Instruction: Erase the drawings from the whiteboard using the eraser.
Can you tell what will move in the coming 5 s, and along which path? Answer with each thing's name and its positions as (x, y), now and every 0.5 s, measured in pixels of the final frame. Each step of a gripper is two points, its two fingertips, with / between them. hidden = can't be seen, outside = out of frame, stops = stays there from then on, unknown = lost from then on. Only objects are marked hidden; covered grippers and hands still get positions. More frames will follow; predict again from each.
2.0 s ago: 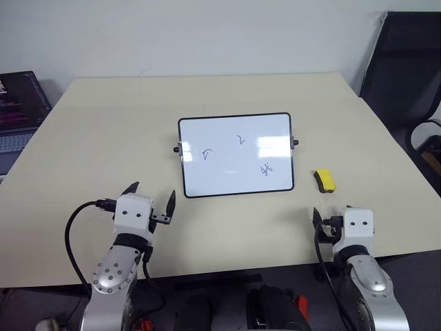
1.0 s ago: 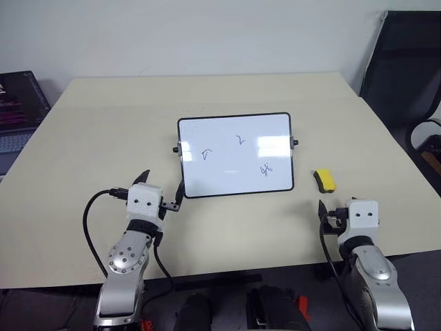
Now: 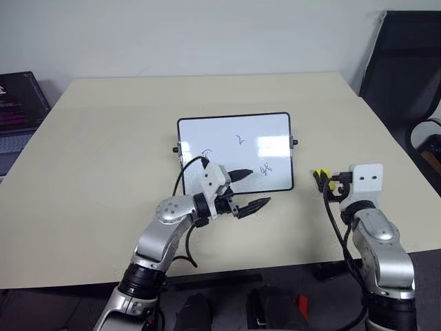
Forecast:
left gripper: (253, 171)/(271, 198) (265, 181)/(279, 210) (263, 177)/(278, 205) (262, 177)/(277, 205) (262, 176)/(278, 203) stops
right gripper: (322, 170)/(357, 169) (316, 170)/(351, 170) (308, 173)/(341, 172) (305, 176)/(338, 174) (306, 177)/(339, 175) (309, 179)/(340, 177) (315, 179)/(335, 177) (317, 178)/(333, 176) (316, 176)/(332, 174) (310, 174)/(338, 172) (314, 174)/(340, 172)

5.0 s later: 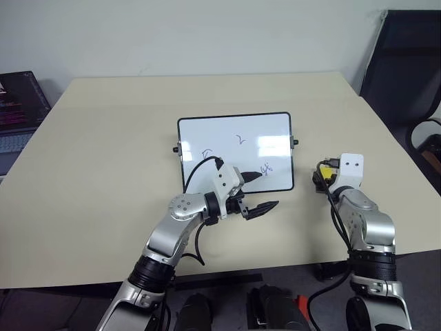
yellow and black eraser: (326, 177) (327, 176) (325, 173) (317, 165) (284, 160) (265, 165) (275, 173) (281, 171) (268, 172) (281, 174) (285, 165)
left gripper: (263, 174)/(279, 201) (262, 173)/(279, 199) (257, 172)/(275, 197) (243, 175)/(264, 196) (238, 173)/(258, 194) (234, 168)/(254, 190) (235, 168)/(256, 189) (235, 167)/(256, 188) (230, 169)/(252, 189) (229, 170)/(251, 191) (225, 169)/(248, 189)
right gripper: (314, 174)/(340, 172) (318, 175)/(335, 173) (317, 172)/(333, 170) (309, 164)/(325, 160) (277, 160)/(292, 155) (258, 167)/(272, 160) (269, 175)/(282, 168) (275, 173)/(288, 166) (262, 175)/(275, 167) (275, 176)/(288, 168) (279, 167)/(293, 160)

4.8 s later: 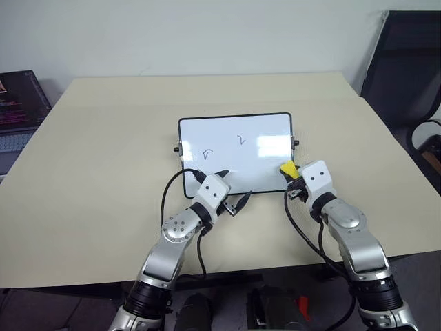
yellow and black eraser: (290, 172) (278, 155) (266, 137) (254, 123) (250, 129) (245, 135) (249, 143) (252, 140) (255, 147) (264, 150) (259, 145)
left gripper: (229, 170)/(252, 191) (219, 166)/(243, 185) (210, 162)/(234, 179) (201, 159)/(226, 174) (199, 160)/(225, 174) (198, 160)/(224, 174) (198, 160)/(224, 174) (198, 159)/(224, 174) (198, 159)/(224, 173) (195, 159)/(221, 174) (185, 164)/(213, 177)
right gripper: (284, 174)/(298, 167) (272, 157)/(286, 149) (261, 140)/(275, 131) (248, 126)/(262, 117) (244, 132)/(257, 123) (239, 139)/(252, 130) (244, 147)/(256, 138) (247, 143)/(259, 134) (249, 150)/(262, 141) (257, 153)/(270, 143) (252, 148)/(265, 138)

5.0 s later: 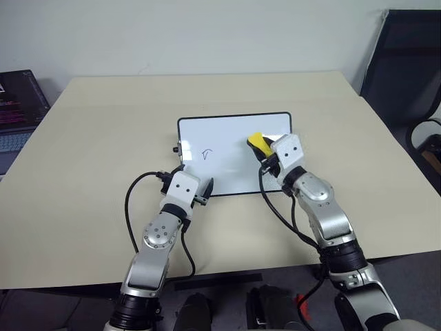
yellow and black eraser: (259, 145) (231, 147) (207, 150) (214, 159) (218, 153) (214, 151) (214, 155) (224, 163) (219, 152) (208, 157) (224, 160)
right gripper: (252, 148)/(265, 138) (225, 152)/(237, 141) (202, 155)/(213, 144) (210, 165)/(220, 154) (214, 158)/(224, 148) (209, 157)/(220, 146) (209, 160)/(220, 150) (220, 168)/(230, 157) (215, 157)/(225, 146) (205, 163)/(213, 150) (220, 166)/(228, 154)

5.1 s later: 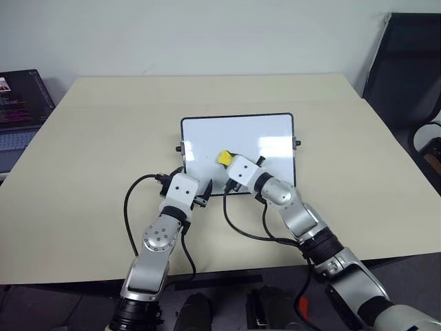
yellow and black eraser: (228, 160) (239, 152) (230, 153) (221, 155) (208, 160) (205, 161) (221, 156) (237, 151) (279, 160) (320, 175) (344, 186)
left gripper: (183, 166)/(212, 179) (189, 162)/(216, 176) (186, 161)/(214, 175) (183, 161)/(211, 174) (179, 164)/(207, 176) (178, 165)/(206, 177) (180, 162)/(209, 175) (183, 160)/(212, 173) (213, 166)/(236, 185) (242, 179)/(256, 205) (259, 189)/(269, 219)
right gripper: (224, 166)/(233, 154) (234, 157)/(245, 146) (226, 159)/(233, 146) (218, 161)/(222, 147) (205, 166)/(209, 152) (202, 167)/(207, 154) (217, 162)/(224, 149) (231, 156)/(241, 144) (273, 163)/(286, 154) (312, 175)/(327, 170) (334, 184)/(352, 182)

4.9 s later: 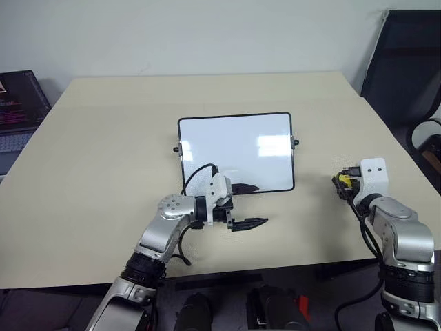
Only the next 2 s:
left gripper: (259, 189)/(269, 219) (260, 188)/(269, 218) (252, 181)/(264, 209) (201, 180)/(222, 199) (159, 186)/(187, 199)
right gripper: (336, 184)/(352, 181) (330, 185)/(354, 182) (327, 182)/(360, 180) (330, 180)/(371, 175) (342, 172)/(385, 168)

